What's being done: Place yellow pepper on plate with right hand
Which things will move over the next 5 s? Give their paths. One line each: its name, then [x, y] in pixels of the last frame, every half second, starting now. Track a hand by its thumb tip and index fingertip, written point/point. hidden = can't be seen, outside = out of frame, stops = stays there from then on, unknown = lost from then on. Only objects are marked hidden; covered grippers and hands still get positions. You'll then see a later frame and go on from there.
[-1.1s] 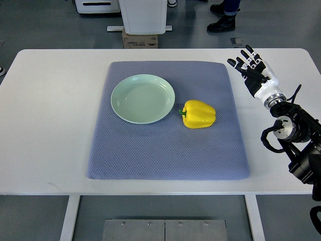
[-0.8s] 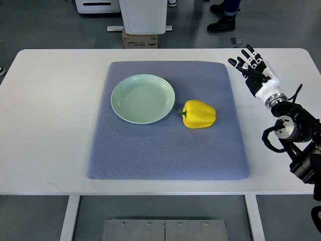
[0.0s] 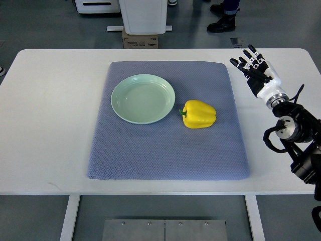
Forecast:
black and white robot hand: [231, 60]/[249, 45] [233, 61]/[252, 47] [237, 60]/[256, 46] [234, 64]/[253, 45] [232, 64]/[246, 30] [221, 84]/[219, 39] [214, 101]/[203, 58] [210, 116]/[190, 78] [209, 126]/[184, 91] [207, 128]/[182, 93] [203, 129]/[180, 96]

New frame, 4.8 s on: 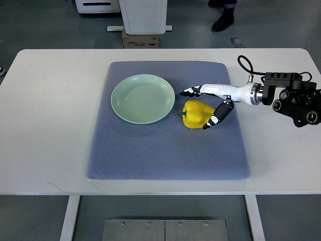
yellow bell pepper: [199, 114] [199, 115] [199, 116] [188, 108] [168, 92] [143, 96] [154, 94] [155, 95] [156, 101] stops
black and white robot hand: [203, 128]/[180, 94] [202, 132]/[180, 102] [200, 130]/[181, 105] [187, 120]/[172, 97] [166, 104]/[152, 80] [140, 108]/[128, 84] [149, 105]/[142, 81] [149, 105]/[143, 81] [151, 108]/[142, 74] [147, 103]/[142, 63] [147, 88]/[151, 49]

